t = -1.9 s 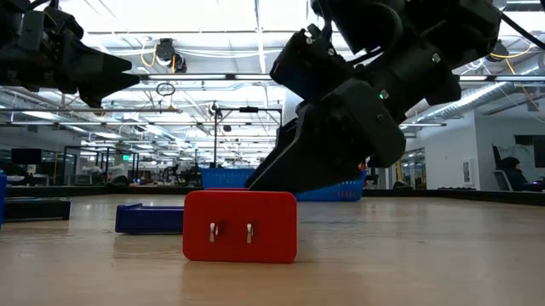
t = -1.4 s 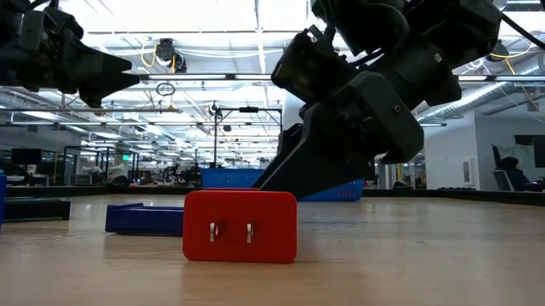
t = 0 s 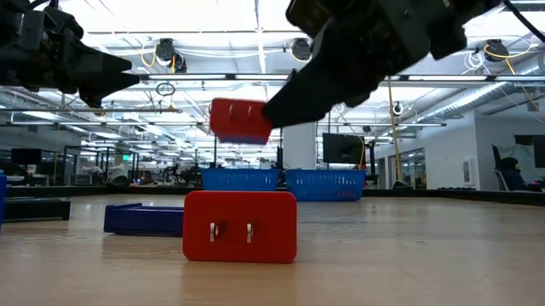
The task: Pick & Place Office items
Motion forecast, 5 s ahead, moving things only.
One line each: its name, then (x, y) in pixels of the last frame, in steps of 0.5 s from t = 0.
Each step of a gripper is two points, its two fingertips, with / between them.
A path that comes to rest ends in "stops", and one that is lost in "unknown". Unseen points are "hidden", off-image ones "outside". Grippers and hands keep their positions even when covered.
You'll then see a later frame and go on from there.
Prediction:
red plug adapter: (241, 122) (305, 107) (370, 93) (383, 91) (382, 92) (364, 106) (370, 116) (370, 118) (372, 136) (368, 139) (359, 135)
robot's right gripper: (256, 119)/(252, 131) (320, 95)/(306, 112) (386, 91)/(365, 112) (403, 87)/(381, 111) (403, 85)/(380, 110) (371, 106)/(370, 119) (372, 118)/(384, 125) (373, 119)/(385, 126) (375, 133)/(388, 140) (374, 145)/(386, 153) (359, 131)/(373, 139)

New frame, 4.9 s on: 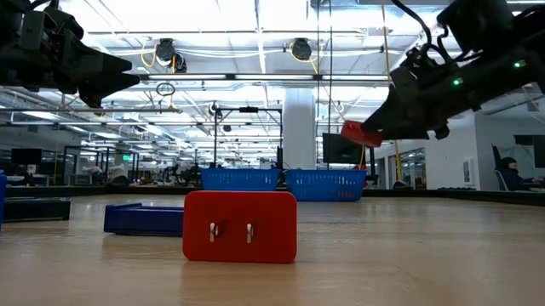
red plug adapter: (362, 133) (349, 143) (336, 152) (324, 162) (321, 165) (319, 168) hidden hidden hidden hidden hidden
robot's right gripper: (362, 133)/(376, 141) (346, 125)/(362, 131) (321, 151)/(340, 153) (320, 164)/(339, 166) (318, 161)/(338, 164) (317, 175)/(336, 175) (307, 173)/(328, 176) (302, 164)/(321, 166) (275, 138)/(288, 148) (283, 109)/(276, 135) (390, 37)/(328, 98)

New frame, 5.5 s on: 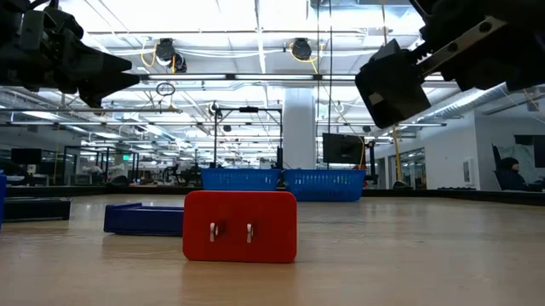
red plug adapter: (240, 226) (240, 226) (240, 226) (242, 227) (249, 226) (255, 214) (265, 214) (272, 214) stops
robot's left gripper: (140, 79)/(132, 65) (140, 79)/(132, 65) (140, 79)/(132, 66) (140, 79)/(132, 66) (140, 79)/(132, 66) (140, 79)/(132, 66) (140, 79)/(132, 66) (138, 55)/(128, 32) (133, 58)/(116, 26) (99, 62)/(75, 22) outside
robot's right gripper: (437, 7)/(350, 85) (327, 65)/(302, 107) (254, 146)/(244, 165) (243, 182)/(240, 184) (258, 194)/(251, 198) (270, 167)/(271, 162) (357, 55)/(340, 75) (424, 10)/(397, 44) (438, 20)/(411, 50) stops

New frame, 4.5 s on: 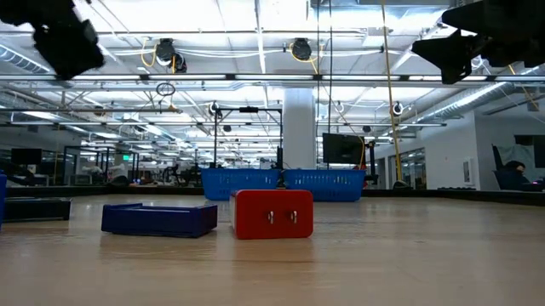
flat black box: (30, 209) (30, 209) (56, 208) (54, 208) (62, 208) (79, 197) (151, 139) (259, 48) (290, 17) (293, 26) (292, 58)
robot's left gripper: (99, 62)/(75, 22) outside (34, 199)/(16, 202) (54, 178)/(42, 182) (63, 208)/(50, 219) (71, 210)/(60, 217) (134, 151)/(130, 149) (259, 67)/(264, 39) (279, 25)/outside (290, 42)/(291, 14) (286, 68)/(288, 52)
robot's right gripper: (438, 22)/(411, 50) (439, 20)/(412, 51) (439, 21)/(412, 51) (440, 27)/(412, 56) (440, 26)/(412, 56) (440, 26)/(412, 56) (435, 21)/(408, 52) (403, 35)/(379, 56) (324, 43)/(310, 47) (310, 35)/(301, 44) (389, 34)/(370, 54)

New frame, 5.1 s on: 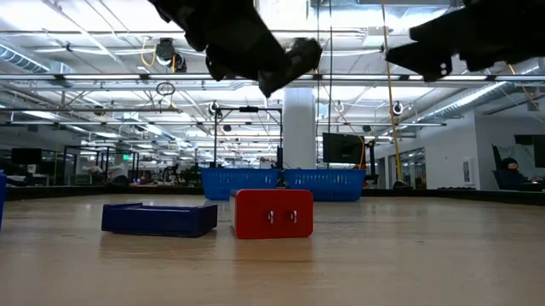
flat black box: (290, 67) (260, 47) (238, 102) (238, 132) (238, 162) hidden hidden hidden hidden hidden hidden
robot's left gripper: (283, 75)/(285, 61) (259, 56)/(261, 45) (238, 110)/(243, 103) (231, 152)/(239, 148) (234, 167)/(245, 163) (239, 158)/(248, 154) (257, 85)/(258, 73) outside outside outside outside
robot's right gripper: (404, 41)/(384, 62) (444, 40)/(418, 69) (442, 40)/(417, 62) stops

